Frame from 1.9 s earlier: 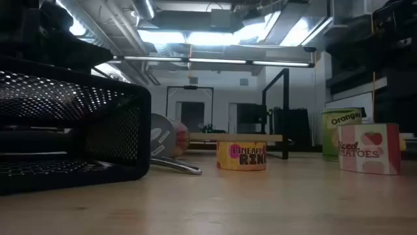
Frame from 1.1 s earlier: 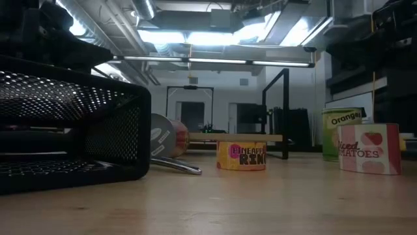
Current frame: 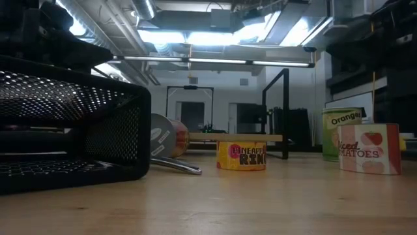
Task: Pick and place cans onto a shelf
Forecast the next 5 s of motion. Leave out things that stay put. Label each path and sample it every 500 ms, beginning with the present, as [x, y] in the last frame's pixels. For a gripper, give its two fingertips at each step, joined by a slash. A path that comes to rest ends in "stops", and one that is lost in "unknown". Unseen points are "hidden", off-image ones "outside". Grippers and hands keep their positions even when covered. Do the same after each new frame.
green oranges can: [342, 134] [342, 134] [342, 134] [342, 134] [342, 134] [342, 134] [342, 134] [342, 134] [338, 134] [334, 134] [334, 132]
robot's right gripper: [328, 49]/[326, 50] [328, 44]/[325, 47] [323, 36]/[316, 51] [326, 9]/[319, 25] [339, 10]/[326, 33] [344, 48]/[329, 68] [345, 83]/[334, 92] [341, 99]/[333, 103] [340, 115]/[332, 117] [336, 117]/[335, 117] [336, 115]/[336, 115]

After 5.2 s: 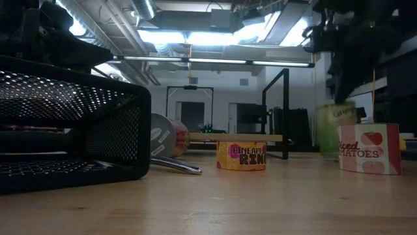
green oranges can: [337, 129] [332, 90] [299, 42] [277, 54] [255, 66] [238, 81] [242, 104] [243, 111] [244, 113] stops
robot's right gripper: [337, 102]/[337, 102] [331, 63]/[331, 63] [304, 17]/[304, 17] outside [242, 26]/[242, 26] [235, 66]/[235, 66] [235, 89]/[235, 89] [236, 95]/[236, 95] [237, 102]/[237, 102] stops

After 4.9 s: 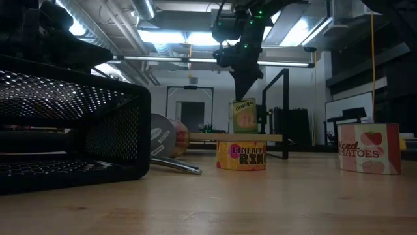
robot's left gripper: [112, 55]/[109, 52] [112, 55]/[109, 52] [112, 55]/[109, 52] [112, 55]/[109, 52] [112, 46]/[110, 44] [110, 24]/[106, 17] [111, 10]/outside [146, 17]/[144, 7] [158, 50]/[157, 43] [136, 98]/[136, 91] [133, 121]/[134, 114]
robot's right gripper: [238, 101]/[238, 102] [237, 101]/[239, 102] [238, 97]/[240, 98] [241, 78]/[243, 79] [257, 52]/[259, 53] [274, 60]/[276, 62] [278, 62]/[279, 63] stops

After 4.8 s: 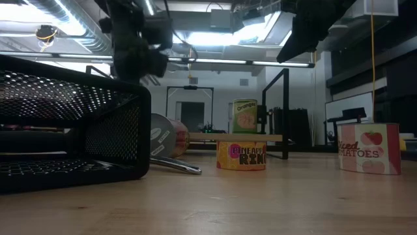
green pears can: hidden hidden hidden hidden hidden hidden [162, 92] [181, 98] [201, 104] [209, 110] [210, 115]
robot's left gripper: [135, 113]/[136, 107] [130, 125]/[132, 117] [130, 125]/[131, 120] [130, 122]/[130, 122] [133, 118]/[133, 118] [154, 94]/[154, 94] [179, 67]/[179, 67] [189, 76]/[189, 76] [213, 79]/[213, 79] [220, 96]/[220, 96] [219, 95]/[219, 95]
robot's right gripper: [278, 61]/[278, 63] [278, 61]/[278, 62] [278, 61]/[278, 62] [278, 61]/[278, 62] [278, 61]/[278, 62] [278, 61]/[278, 63] [278, 61]/[278, 63] [278, 60]/[278, 62] [271, 54]/[272, 56] [269, 51]/[269, 53] [268, 51]/[268, 52]

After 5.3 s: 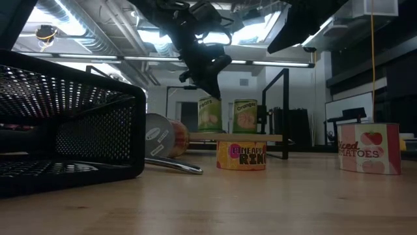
robot's left gripper: [219, 95]/[219, 95] [219, 95]/[221, 95] [227, 86]/[230, 86] [239, 56]/[241, 54] [202, 29]/[202, 27] [178, 54]/[177, 51] [174, 63]/[173, 61] [176, 60]/[175, 58] stops
robot's right gripper: [268, 51]/[268, 52] [268, 51]/[268, 52] [269, 50]/[268, 52] [269, 51]/[269, 53] [268, 45]/[267, 48] outside outside outside outside outside outside

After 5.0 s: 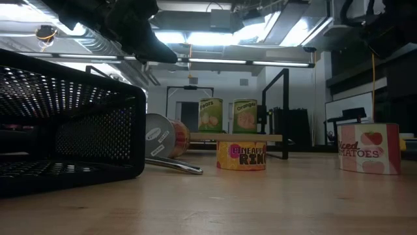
blue and cream tomatoes can: hidden hidden hidden hidden [405, 57] [313, 44] [257, 44] [240, 46] [238, 56] [244, 92] [249, 104]
robot's right gripper: outside outside outside outside outside [324, 4]/[324, 4] [264, 9]/[264, 9] [256, 16]/[256, 16] [247, 33]/[247, 33] [248, 72]/[248, 72] [250, 83]/[250, 83]

